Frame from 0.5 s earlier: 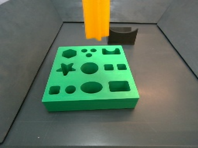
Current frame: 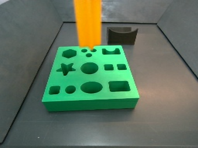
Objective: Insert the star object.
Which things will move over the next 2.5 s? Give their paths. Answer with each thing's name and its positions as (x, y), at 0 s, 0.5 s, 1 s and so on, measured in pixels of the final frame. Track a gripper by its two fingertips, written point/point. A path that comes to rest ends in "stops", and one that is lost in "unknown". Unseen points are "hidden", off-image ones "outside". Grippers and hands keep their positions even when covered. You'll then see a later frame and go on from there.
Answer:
orange star peg: (88, 17) (67, 38) (61, 44) (60, 47) (60, 50) (60, 52)
robot gripper: outside (54, 27)/(79, 28) (47, 33)/(73, 34) (47, 37)/(72, 39) (48, 41)/(71, 43) (48, 43)/(71, 45)

